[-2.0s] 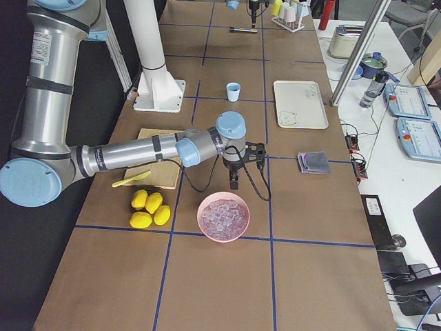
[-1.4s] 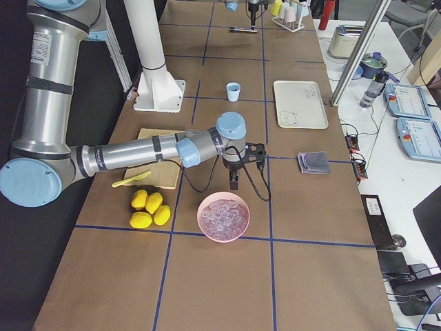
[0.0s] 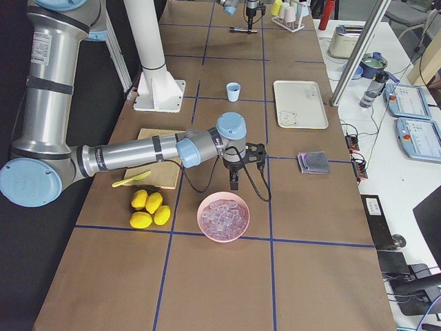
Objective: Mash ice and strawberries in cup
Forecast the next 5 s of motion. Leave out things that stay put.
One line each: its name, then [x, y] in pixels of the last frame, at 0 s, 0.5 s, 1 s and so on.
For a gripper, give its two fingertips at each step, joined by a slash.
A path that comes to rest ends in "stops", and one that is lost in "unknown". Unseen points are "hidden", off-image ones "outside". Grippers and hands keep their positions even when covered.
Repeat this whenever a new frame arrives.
metal muddler with black tip: [243, 30] [246, 29] [249, 28] [246, 37] [241, 49] [238, 60] [238, 65] [238, 69] [237, 73] [236, 76] [234, 78]
robot's left gripper: [249, 32]/[248, 36] [249, 34]/[249, 35] [255, 33]/[254, 35] [252, 40]/[249, 40] [248, 51]/[244, 51] [243, 60]/[238, 61] [244, 63]/[239, 64] [242, 65]/[237, 66] [241, 69]/[236, 70] [236, 74]/[231, 76] [235, 76]/[230, 77]

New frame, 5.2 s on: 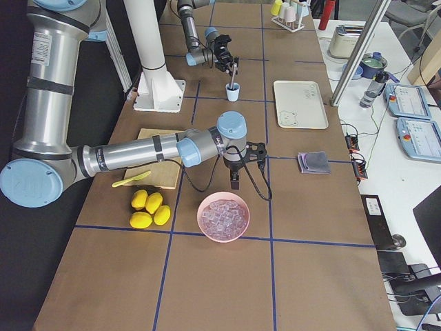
metal muddler with black tip: [233, 79] [239, 70] [244, 62] [251, 51] [258, 41] [250, 26] [247, 25] [243, 25] stops
robot's left gripper: [235, 75]/[230, 76] [240, 63]/[236, 65] [249, 58]/[244, 61] [260, 55]/[256, 58] [265, 42]/[262, 45] [257, 29]/[256, 31] [252, 28]/[251, 30] [249, 29]/[249, 31] stops

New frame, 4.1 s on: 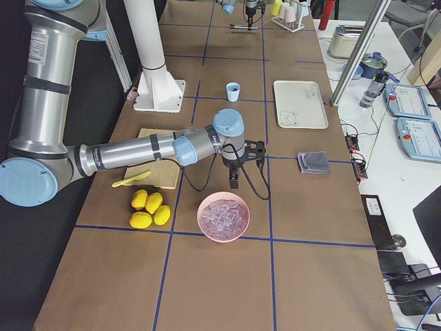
robot's left gripper: [249, 30]/[249, 33] [249, 31]/[249, 33] [249, 31]/[249, 34] [250, 30]/[249, 34] [251, 26]/[250, 33] [255, 15]/[254, 20] outside/[253, 4] outside stops
robot's right gripper: [237, 165]/[236, 186] [237, 165]/[236, 186] [237, 165]/[236, 186] [237, 165]/[236, 186] [238, 165]/[237, 186] [238, 170]/[236, 192] [230, 186]/[231, 208] [222, 193]/[223, 216] [223, 192]/[223, 215] [222, 198]/[222, 221] [221, 211]/[222, 235]

